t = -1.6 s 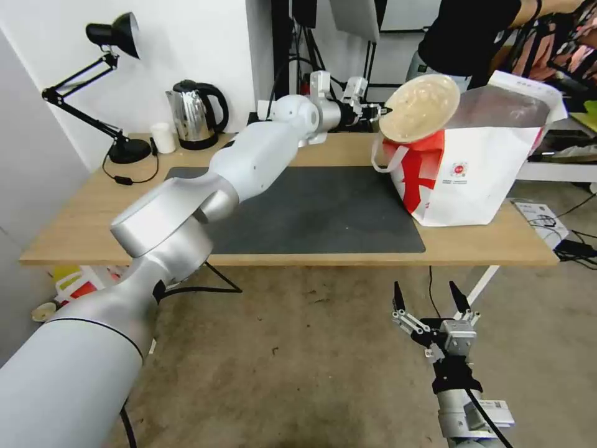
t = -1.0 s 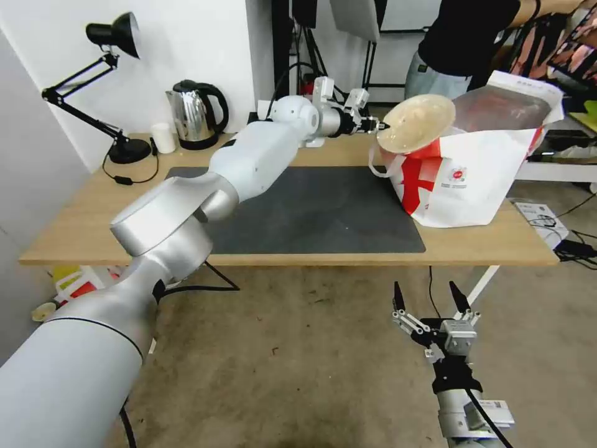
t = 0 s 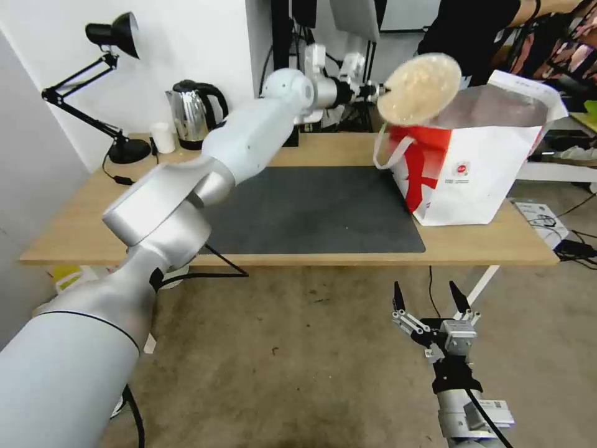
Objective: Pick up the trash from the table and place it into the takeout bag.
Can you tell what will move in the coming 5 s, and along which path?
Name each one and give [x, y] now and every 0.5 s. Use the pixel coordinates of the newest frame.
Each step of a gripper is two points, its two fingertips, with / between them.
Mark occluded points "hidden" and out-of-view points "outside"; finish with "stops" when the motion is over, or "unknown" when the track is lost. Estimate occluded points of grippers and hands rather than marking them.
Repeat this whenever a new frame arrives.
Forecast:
translucent plastic bowl: [419, 90] [414, 81] [410, 80] [410, 89] [406, 120] [409, 131] [412, 125] [416, 106] [409, 102] [404, 96] [415, 83]
robot's left gripper: [388, 100]/[388, 100] [380, 88]/[380, 88] [380, 78]/[380, 78] [381, 91]/[381, 91] [377, 118]/[377, 118] [381, 133]/[381, 133] [382, 124]/[385, 124] [388, 102]/[390, 102] [384, 91]/[390, 91] [379, 90]/[393, 90] [389, 64]/[396, 64]

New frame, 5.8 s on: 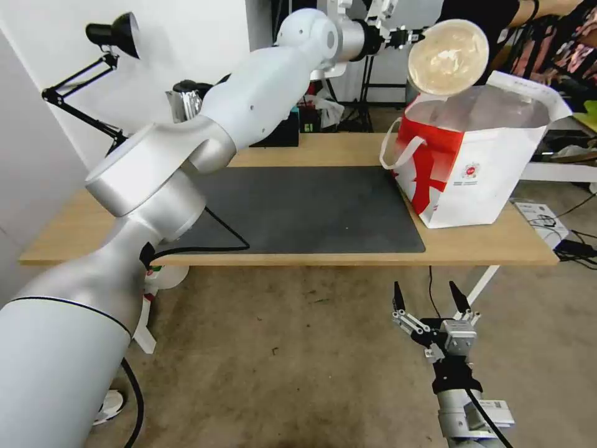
translucent plastic bowl: [449, 58] [442, 93] [447, 108] [439, 110] [432, 111] stops
robot's left gripper: [422, 38]/[422, 38] [419, 74]/[419, 74] [416, 100]/[416, 100] [405, 104]/[415, 105] [394, 104]/[422, 108] [391, 100]/[426, 106] [393, 71]/[431, 75] [374, 53]/[411, 57] outside/[325, 0] [168, 7]/[215, 20] [151, 112]/[199, 121]

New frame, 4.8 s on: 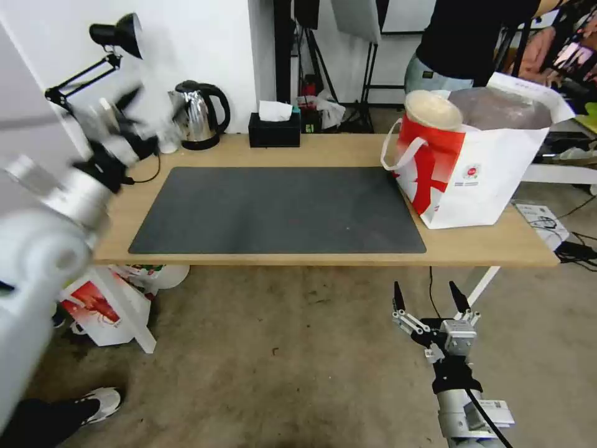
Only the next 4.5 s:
robot's left gripper: [145, 88]/[192, 100] [133, 157]/[188, 164] [120, 198]/[178, 200] [135, 212]/[191, 213] [139, 219]/[193, 220] [143, 270]/[195, 267] [152, 288]/[201, 284] stops

